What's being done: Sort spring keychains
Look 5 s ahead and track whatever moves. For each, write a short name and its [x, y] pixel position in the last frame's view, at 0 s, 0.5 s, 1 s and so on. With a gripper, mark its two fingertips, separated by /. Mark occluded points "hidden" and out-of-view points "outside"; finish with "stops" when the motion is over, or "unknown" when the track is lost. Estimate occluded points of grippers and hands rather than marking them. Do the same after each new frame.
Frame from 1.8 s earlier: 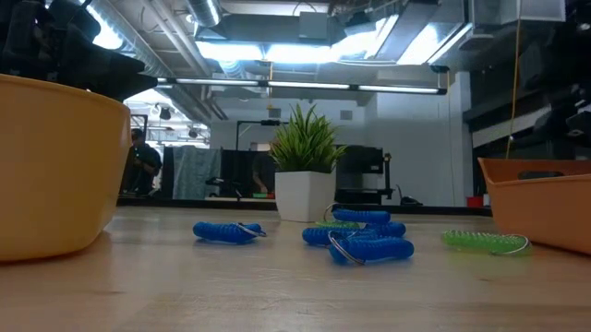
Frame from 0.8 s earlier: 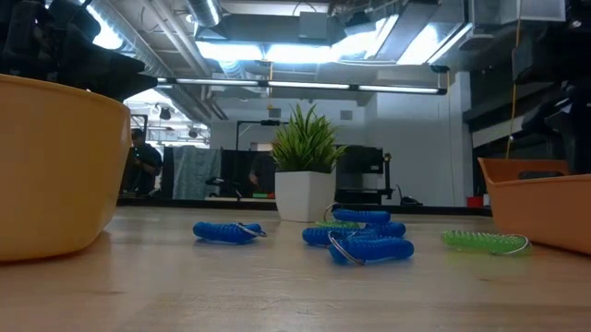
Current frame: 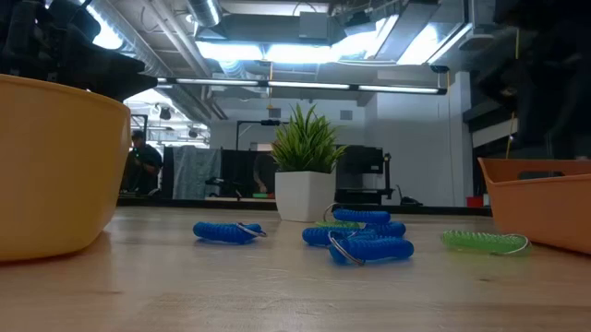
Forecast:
green spring keychain: [342, 226] [342, 226] [342, 226] [342, 226] [342, 226] [342, 225] [348, 223] [359, 224] [362, 223] stops
blue spring keychain: [359, 216] [359, 216] [359, 216] [359, 216] [359, 216] [360, 216] [372, 216] [392, 218] [399, 218] [399, 218] [392, 218]
blue spring keychain: [379, 230] [379, 230] [379, 230] [379, 230] [379, 230] [379, 230] [386, 229] [396, 228] stops
robot's right gripper: [564, 134]/[524, 141] [460, 117]/[430, 118] [384, 143]/[368, 141] [368, 190]/[353, 187] [365, 205]/[351, 202] [383, 199]/[359, 197] [360, 226]/[348, 222] [351, 220]/[344, 209] [375, 192]/[366, 183] [358, 207]/[354, 198] [353, 230]/[348, 222]

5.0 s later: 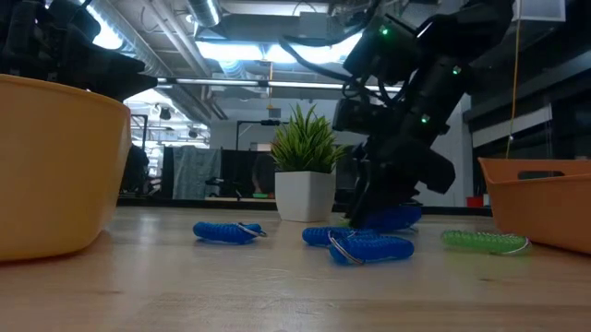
green spring keychain: [364, 224] [364, 209] [364, 194] [367, 168] [382, 106] [405, 100] [458, 102] [512, 104] hidden hidden hidden
blue spring keychain: [392, 225] [399, 226] [405, 226] [410, 227] stops
robot's right gripper: [353, 230]/[348, 222] [348, 229]/[348, 228] [354, 229]/[353, 229] [376, 155]/[375, 155] [392, 103]/[390, 103] [412, 87]/[411, 87] [466, 72]/[465, 72] [518, 87]/[516, 88] [579, 109]/[577, 109] outside outside

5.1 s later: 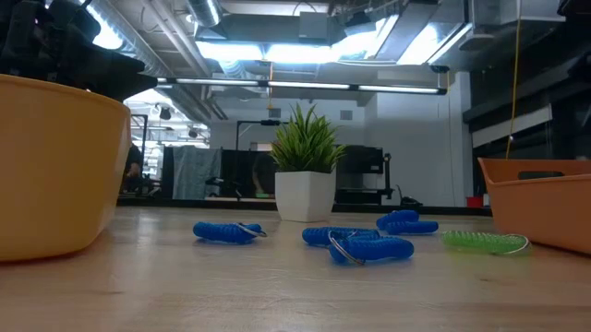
green spring keychain: [486, 243] [486, 243] [486, 243] [486, 243] [486, 243] [486, 243] [486, 243] [486, 243] [480, 243] [467, 241] [464, 240]
robot's right gripper: outside outside [564, 110]/[546, 114] [484, 90]/[467, 95] [433, 87]/[417, 93] [415, 107]/[398, 113] [442, 160]/[416, 162] [463, 227]/[435, 223] [458, 232]/[432, 228] [449, 245]/[428, 241] [438, 242]/[435, 242]

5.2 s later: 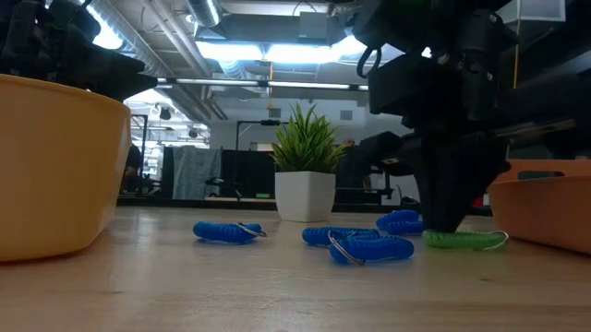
green spring keychain: [464, 240] [456, 184] [449, 127] [464, 103] [490, 92] [527, 105] [565, 117] [589, 127] hidden hidden hidden
robot's right gripper: [437, 241]/[436, 241] [424, 195]/[423, 195] [423, 111]/[421, 111] [437, 68]/[436, 68] [475, 74]/[474, 74] [518, 93]/[517, 93] [554, 105]/[553, 105] outside outside outside outside

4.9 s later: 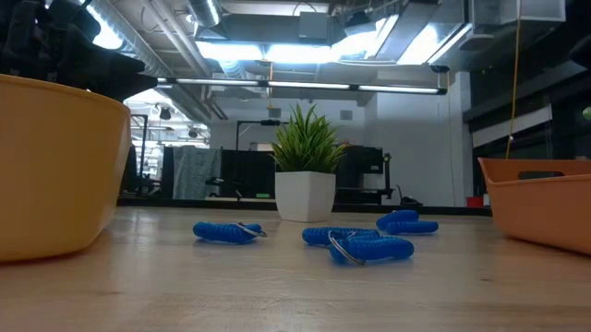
blue spring keychain: [397, 219] [397, 219] [397, 219] [397, 219] [397, 219] [397, 219] [397, 219] [397, 219] [390, 213] [374, 196] [358, 179]
blue spring keychain: [410, 227] [410, 227] [410, 227] [410, 227] [410, 227] [410, 227] [410, 227] [410, 227] [406, 227] [395, 228] [385, 228]
robot's right gripper: outside outside outside/[583, 115] outside/[579, 115] [546, 112]/[526, 113] [473, 102]/[454, 103] [418, 127]/[405, 127] [400, 183]/[389, 180] [396, 226]/[386, 223] [391, 225]/[389, 225] [349, 174]/[347, 174]

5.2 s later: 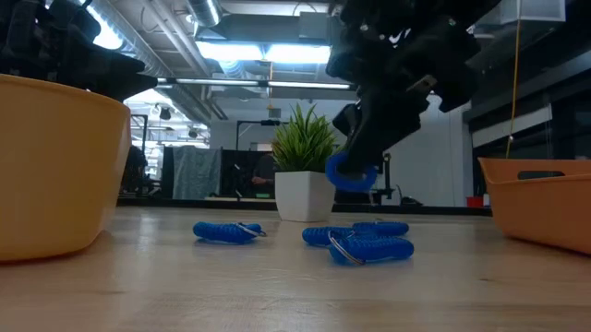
blue spring keychain: [351, 172] [344, 169] [329, 152] [306, 123] [281, 90] [271, 78] [264, 74] [266, 78] [267, 81] [263, 77] [257, 71]
robot's left gripper: [158, 85]/[146, 72] [161, 72]/[151, 51] [166, 79]/[157, 54] [206, 84]/[206, 55] [248, 101]/[256, 68] [256, 110]/[266, 77] [260, 98]/[267, 67] [264, 88]/[265, 83] [265, 89]/[265, 85] [264, 86]/[264, 83] [259, 79]/[260, 76]
robot's right gripper: [343, 168]/[340, 169] [337, 165]/[335, 166] [319, 145]/[318, 146] [302, 121]/[300, 122] [274, 87]/[273, 86] [263, 68]/[262, 66] [259, 67]/[258, 64] [260, 69]/[259, 67] [265, 77]/[262, 74] [272, 85]/[265, 80] [281, 90]/[271, 87]

